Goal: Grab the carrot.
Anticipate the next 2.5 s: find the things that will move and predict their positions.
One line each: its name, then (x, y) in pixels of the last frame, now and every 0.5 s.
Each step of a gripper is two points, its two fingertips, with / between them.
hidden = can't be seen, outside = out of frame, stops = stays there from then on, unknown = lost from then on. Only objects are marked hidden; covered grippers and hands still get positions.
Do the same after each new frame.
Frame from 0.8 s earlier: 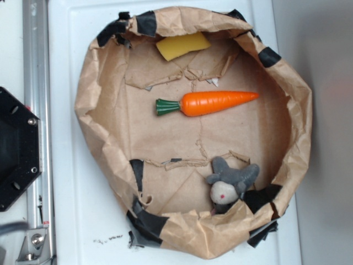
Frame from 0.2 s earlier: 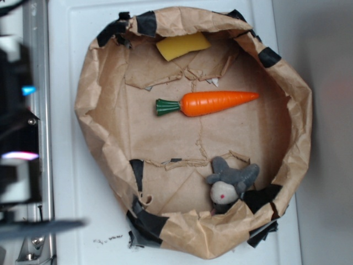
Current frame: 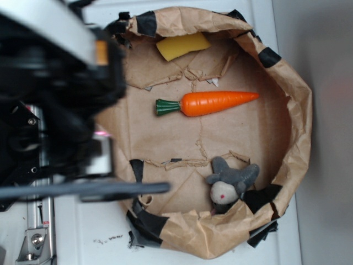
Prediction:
black robot gripper: (69, 69)/(69, 113) (159, 63)/(159, 105) (178, 62)/(178, 104) (204, 70)/(203, 110) (219, 78)/(216, 117) (218, 86)/(212, 123)

